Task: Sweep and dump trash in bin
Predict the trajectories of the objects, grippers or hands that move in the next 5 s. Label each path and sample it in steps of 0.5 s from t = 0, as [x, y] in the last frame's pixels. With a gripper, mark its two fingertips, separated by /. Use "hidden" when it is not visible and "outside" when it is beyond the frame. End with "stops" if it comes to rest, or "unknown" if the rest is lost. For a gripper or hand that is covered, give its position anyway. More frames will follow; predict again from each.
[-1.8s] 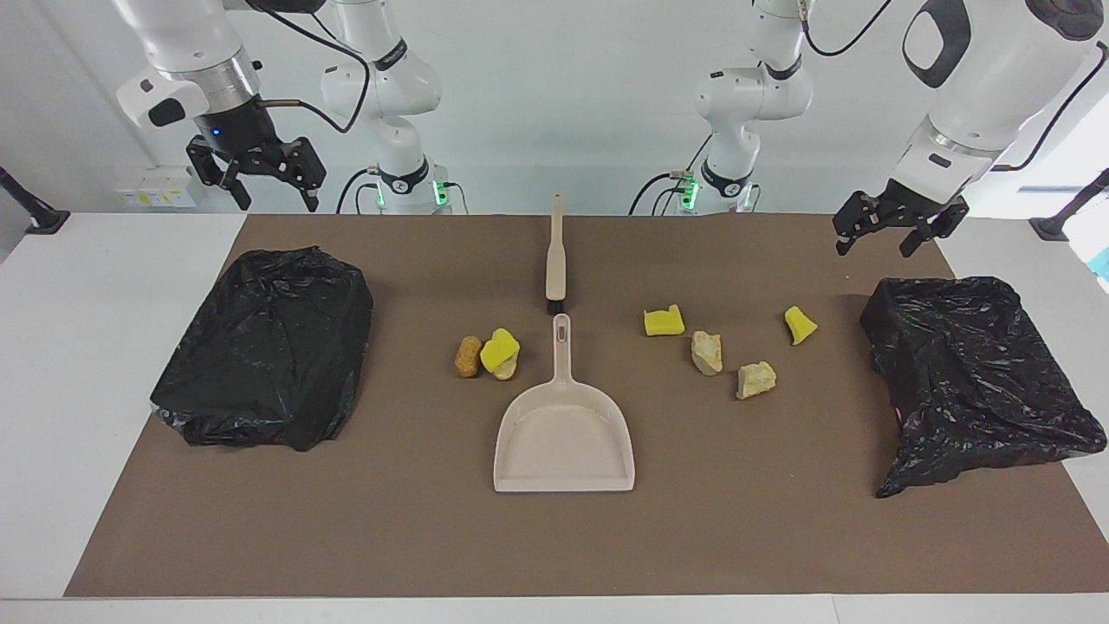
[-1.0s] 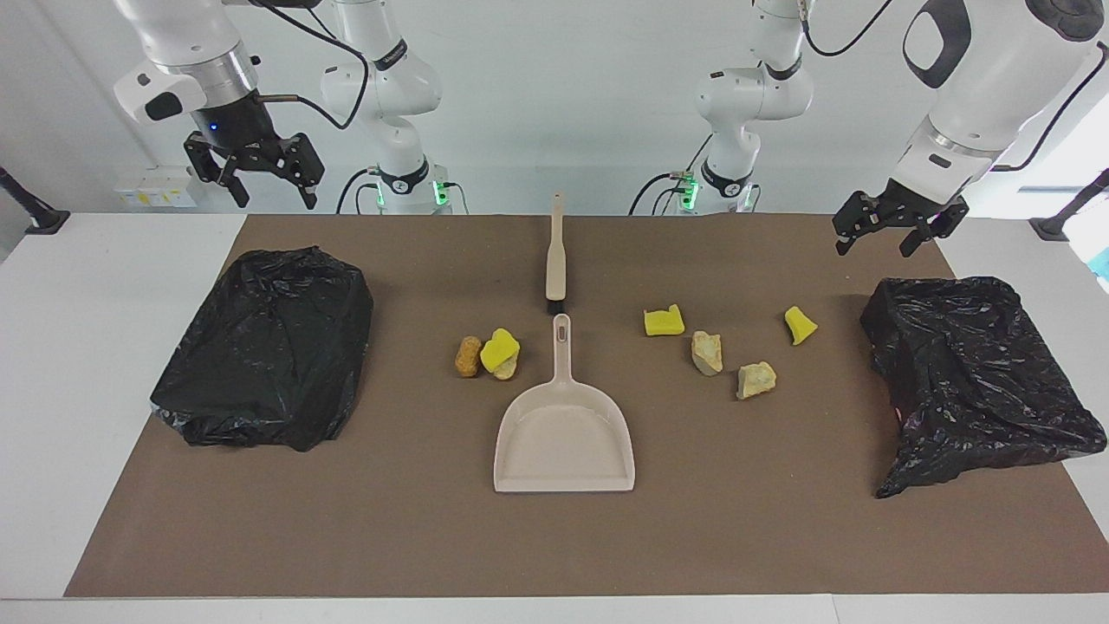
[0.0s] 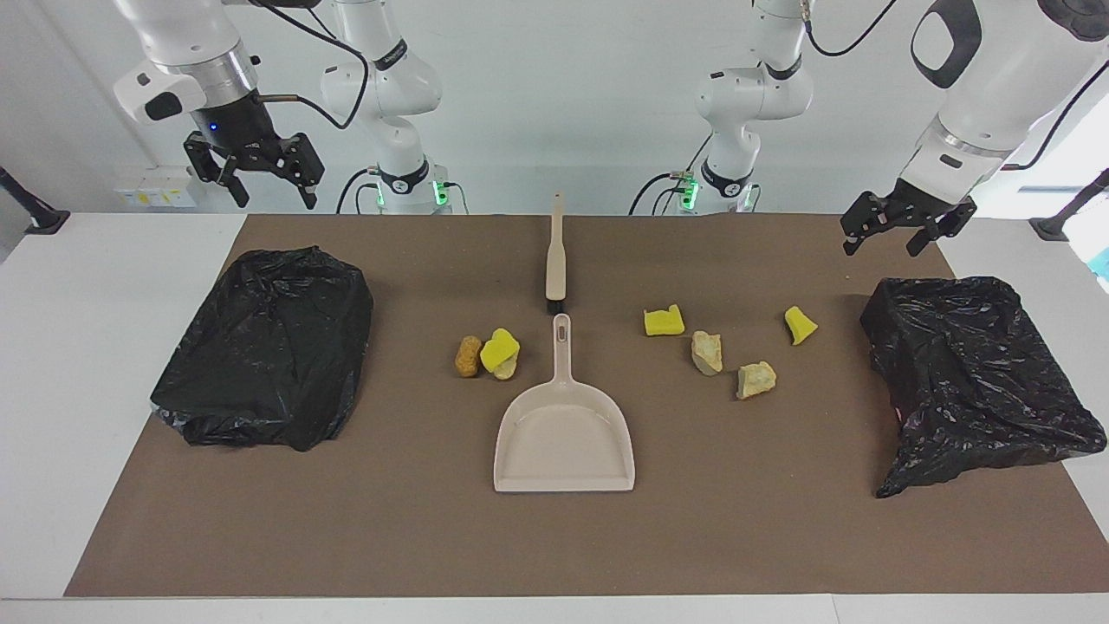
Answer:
robot's left gripper: [852, 251]/[911, 251] [851, 250]/[909, 250] [850, 250]/[909, 250] [832, 247]/[891, 249] [740, 244]/[798, 251] [643, 251]/[695, 255] [574, 243]/[620, 246] [541, 231]/[583, 234] [536, 223]/[576, 226] [539, 230]/[566, 231] [556, 236]/[567, 236]

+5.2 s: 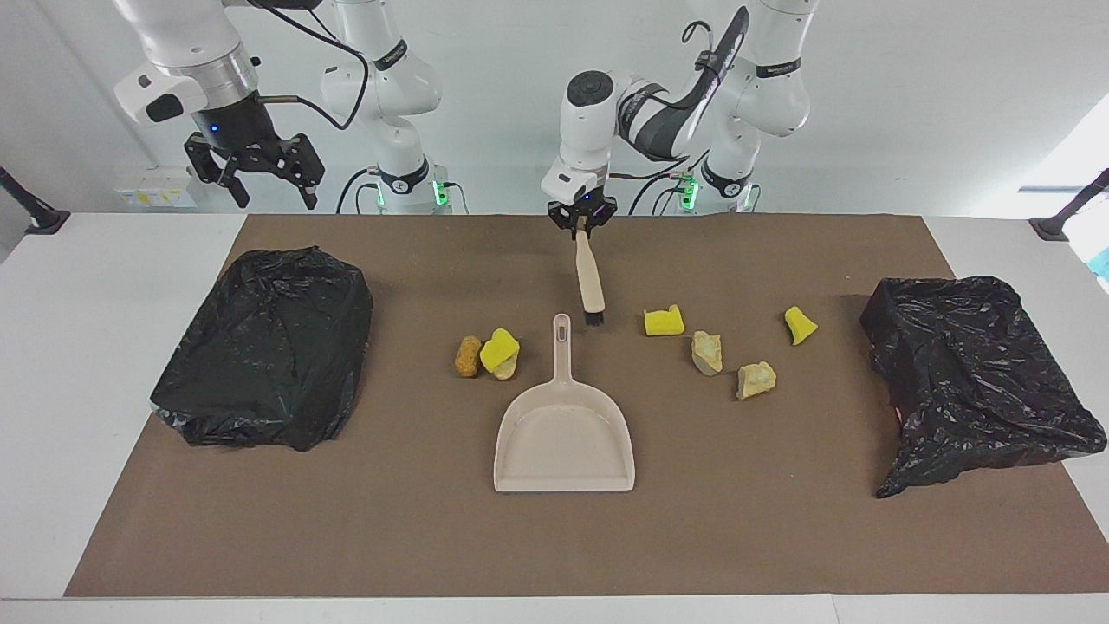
beige dustpan: [563, 428] [563, 428] [563, 428] [563, 428] [563, 428] [563, 428] [565, 427] [574, 425] [583, 394] [578, 334] [584, 319]
beige hand brush: [587, 276] [666, 302] [783, 310] [806, 302] [787, 304] [740, 312] [737, 315] [768, 326] [781, 340] [761, 347] [730, 335]
small yellow sponge wedge: [799, 324] [799, 324] hidden hidden [768, 329] [721, 335] [712, 339] [723, 347] [723, 347] [714, 342] [696, 333]
pale bread chunk: [705, 352] [705, 352] [705, 352] [705, 352] [705, 352] [696, 353] [685, 354] [690, 355] [690, 355] [683, 352] [668, 345]
pale bread chunk: [756, 380] [756, 380] [756, 380] [756, 380] [752, 383] [748, 389] [747, 396] [749, 402] [749, 402] [731, 396] [693, 383]
robot's left gripper: [571, 238]/[582, 237] [637, 264]/[648, 261] [742, 285]/[752, 278] [803, 271]/[814, 264] [762, 276]/[773, 272] [706, 281]/[718, 280] [718, 280]/[730, 279] [744, 287]/[756, 286] [765, 304]/[777, 303] [754, 319]/[766, 321] [734, 300]/[745, 306]
robot's right gripper: [247, 203]/[310, 206] [260, 206]/[324, 207] [340, 252]/[402, 252] [447, 341]/[502, 345] [521, 356]/[571, 357] [534, 358]/[582, 358] [548, 359]/[567, 358] [561, 353]/[577, 352] [539, 339]/[554, 332] [502, 268]/[513, 258] [500, 281]/[506, 269]

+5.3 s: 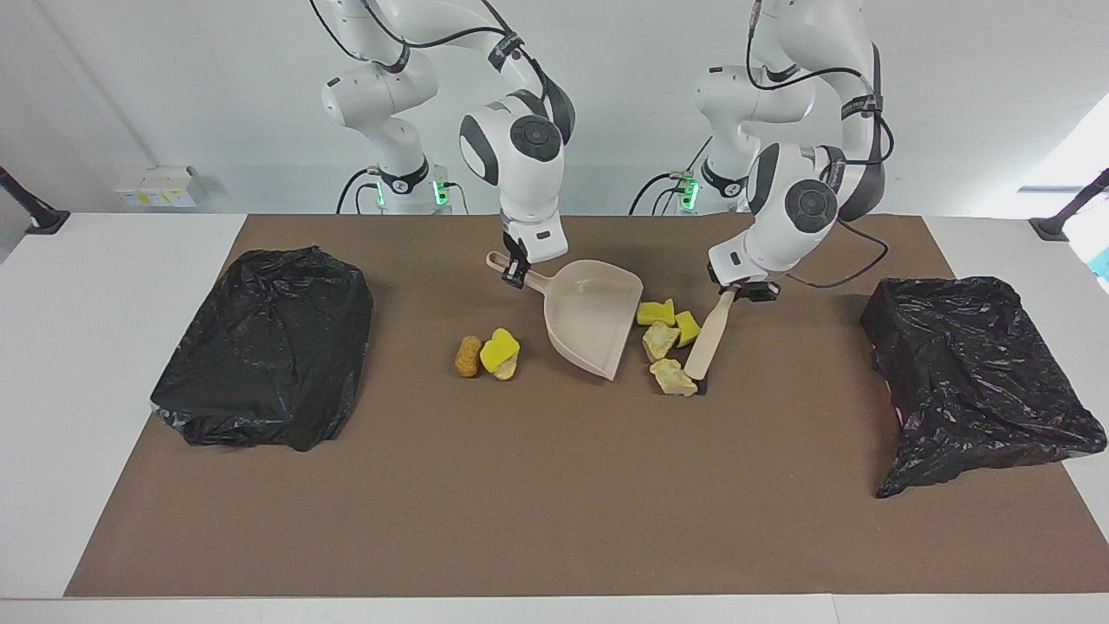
beige dustpan: [587, 310] [593, 314] [594, 314] [594, 314] [594, 314] [595, 316] [598, 317] [598, 317] [598, 317] [594, 314] [530, 302]
beige hand brush: [714, 329] [742, 336] [755, 332] [703, 323] [642, 307] [693, 324] [685, 341] [642, 307] [669, 322] [707, 338] [675, 328]
yellow-green oblong sponge piece: [655, 312] [658, 305] [667, 307] [656, 305] [588, 297] [593, 302] [596, 302] [595, 295] [598, 298] [594, 294] [536, 280]
small yellow sponge wedge: [686, 328] [691, 331] [691, 331] [679, 328] [611, 311] [616, 316] [618, 315] [614, 303] [619, 309] [617, 307] [558, 295]
pale bread chunk: [660, 341] [660, 341] [660, 341] [651, 342] [602, 345] [600, 347] [596, 344] [578, 325] [584, 329] [578, 326] [509, 313]
pale bread chunk: [672, 376] [674, 376] [674, 376] [672, 376] [662, 376] [662, 376] [653, 368] [609, 326] [619, 333] [615, 330] [551, 321]
robot's left gripper: [723, 294]/[734, 299] [752, 297]/[764, 301] [732, 293]/[744, 294] [647, 273]/[659, 274] [631, 262]/[643, 264] [692, 283]/[704, 285] [682, 307]/[694, 310] [652, 266]/[663, 270] [687, 293]/[699, 296] [700, 300]/[713, 301] [658, 292]/[670, 292]
robot's right gripper: [518, 287]/[524, 276] [527, 291]/[532, 279] [528, 292]/[533, 281] [528, 293]/[533, 281] [528, 293]/[533, 281] [528, 292]/[534, 281] [531, 290]/[538, 279] [531, 290]/[538, 279] [531, 290]/[538, 279] [525, 282]/[533, 272] [458, 258]/[470, 248]

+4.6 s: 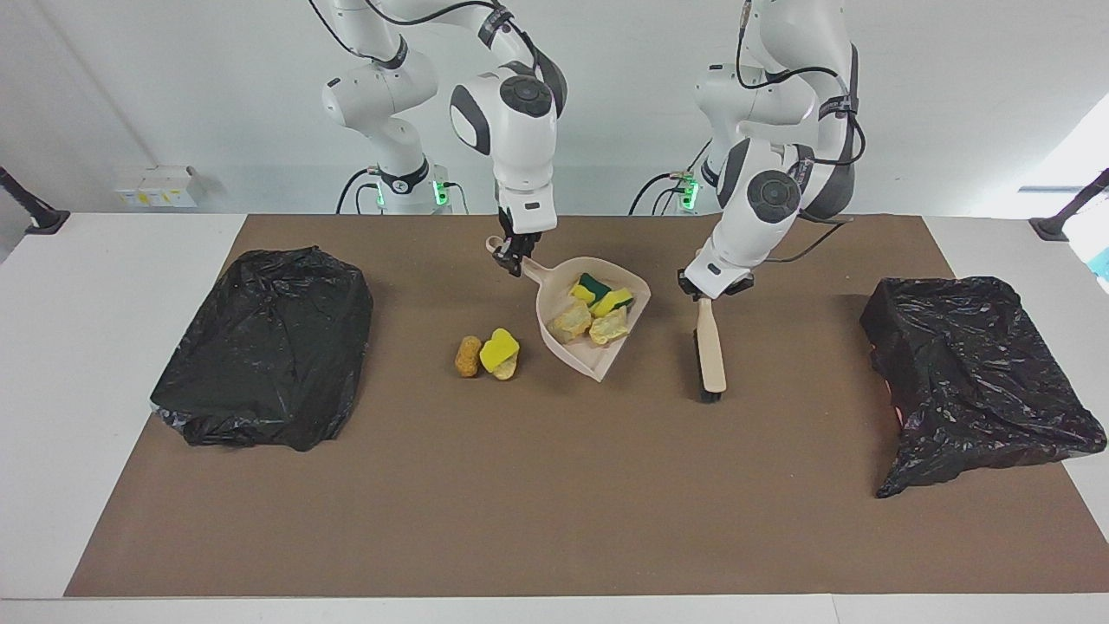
beige dustpan: [587, 309] [511, 300] [395, 295] [367, 294] [289, 288] [241, 290] [227, 284] [217, 279] [256, 255] [351, 269] [463, 335]
beige hand brush: [709, 338] [663, 324] [619, 283] stops
yellow-green oblong sponge piece: [589, 288] [518, 277] [409, 270] [383, 270] [306, 267] [269, 276] [280, 279] [291, 281] hidden [300, 283] [300, 283]
small yellow sponge wedge: [612, 302] [540, 293] [431, 288] [404, 285] [330, 282] [300, 287] [314, 292] [326, 296] stops
pale bread chunk: [570, 321] [488, 310] [371, 303] [343, 302] [280, 303] [313, 342] stops
pale bread chunk: [608, 326] [532, 319] [414, 315] [386, 313] [310, 310] [267, 317] [278, 319] [288, 321] [299, 314] stops
robot's left gripper: [696, 300]/[709, 300] [642, 285]/[654, 285] [602, 249]/[613, 248] [598, 255]/[631, 253] [655, 273]/[699, 273] [749, 280]/[799, 283] [820, 258]/[877, 262] stops
robot's right gripper: [517, 276]/[525, 266] [428, 253]/[440, 243] [325, 242]/[340, 232] [215, 236]/[231, 226] [150, 246]/[165, 235] [149, 252]/[158, 239] [136, 251]/[144, 237] [133, 238]/[139, 223] [164, 184]/[175, 172] [311, 204]/[328, 197] [427, 265]/[445, 262]

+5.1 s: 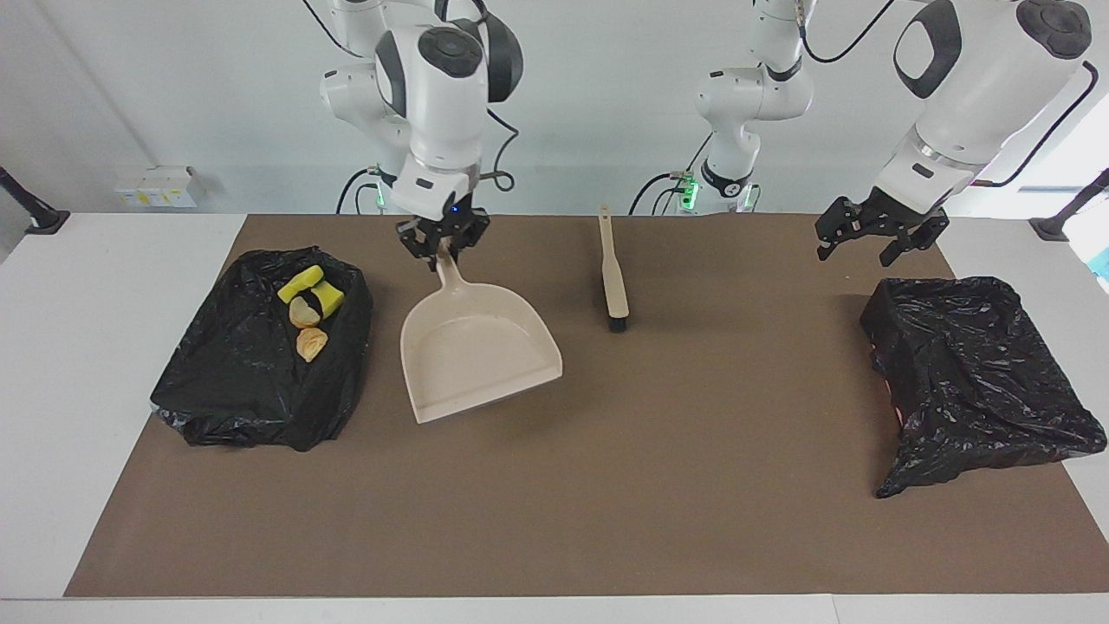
beige dustpan: [475, 343] [581, 414] [613, 436] [633, 440] stops
beige hand brush: [613, 279] [613, 279] [613, 279] [613, 279] [613, 279] [613, 279] [613, 279] [613, 279] [613, 277] [613, 274] [578, 261]
robot's left gripper: [825, 257]/[884, 262] [826, 257]/[884, 262] [823, 257]/[882, 262] [817, 256]/[876, 262] [797, 273]/[856, 280] [703, 328]/[758, 334] [630, 360]/[681, 364] [595, 359]/[642, 363] [602, 362]/[644, 364] [606, 361]/[641, 363] [618, 363]/[634, 364]
robot's right gripper: [445, 273]/[462, 270] [562, 336]/[579, 336] [610, 363]/[626, 362] [610, 369]/[642, 368] [605, 330]/[657, 327] [593, 251]/[639, 246] [593, 239]/[635, 233] [586, 236]/[625, 230] [598, 237]/[615, 235] [602, 235]/[613, 234] [568, 213]/[580, 212]

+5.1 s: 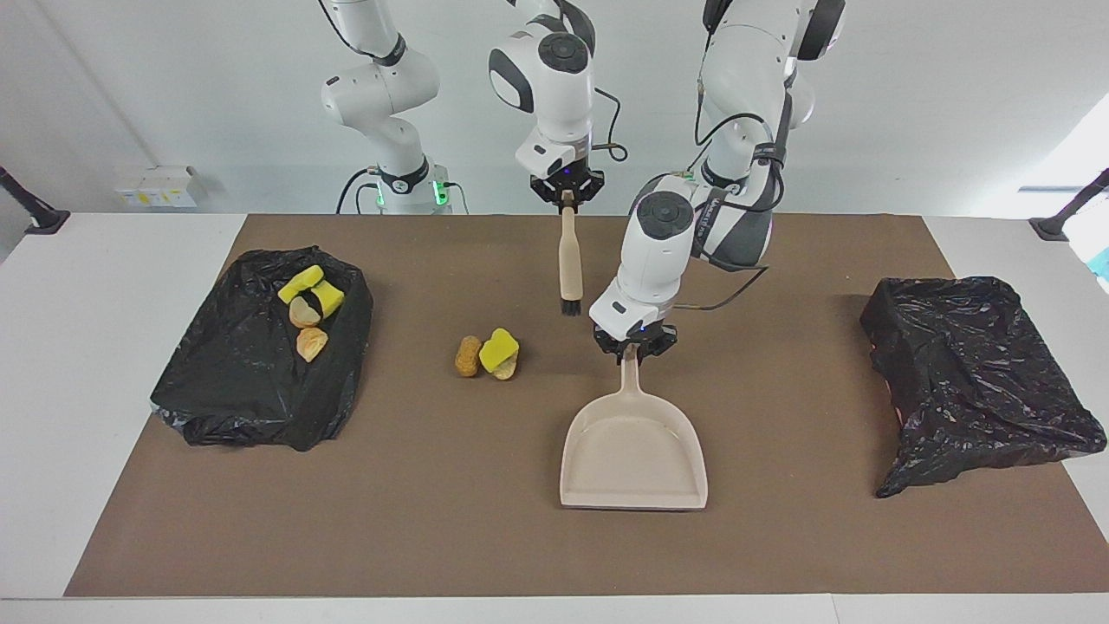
beige dustpan: [632, 444] [636, 442] [641, 423] [626, 364] [600, 351] [594, 344] [599, 350] [610, 355] [676, 358] [753, 339] [795, 322]
beige hand brush: [570, 258] [528, 257] [437, 283] [438, 326] [474, 328] [526, 315] [533, 288] [536, 261] [546, 248] [560, 255] [558, 262]
brown nugget: [468, 355] [468, 355] [468, 355] [470, 355] [492, 351] [551, 341] [569, 347] [584, 354] [652, 355] [731, 336] [773, 317]
yellow-green rounded sponge piece: [499, 348] [499, 348] [499, 348] [500, 348] [522, 347] [608, 348] [619, 353] [631, 359] [702, 367] [779, 351] [818, 336]
small pale pastry piece: [504, 364] [504, 364] [504, 364] [505, 364] [520, 360] [581, 345] [594, 349] [606, 352] [680, 355] [759, 336] [801, 322]
robot's left gripper: [620, 363]/[636, 364] [659, 354]/[675, 360] [701, 341]/[713, 354] [700, 324]/[706, 339] [673, 317]/[678, 330] [660, 304]/[666, 316] [667, 317]/[673, 329] [700, 331]/[706, 344] [764, 336]/[772, 351] [841, 320]/[850, 335] [926, 301]/[936, 316]
robot's right gripper: [563, 212]/[575, 212] [511, 206]/[524, 206] [413, 257]/[427, 257] [426, 276]/[439, 276] [464, 281]/[476, 280] [529, 274]/[541, 272] [540, 257]/[552, 255] [533, 199]/[546, 199] [538, 200]/[549, 200] [555, 211]/[567, 211] [553, 218]/[564, 218]

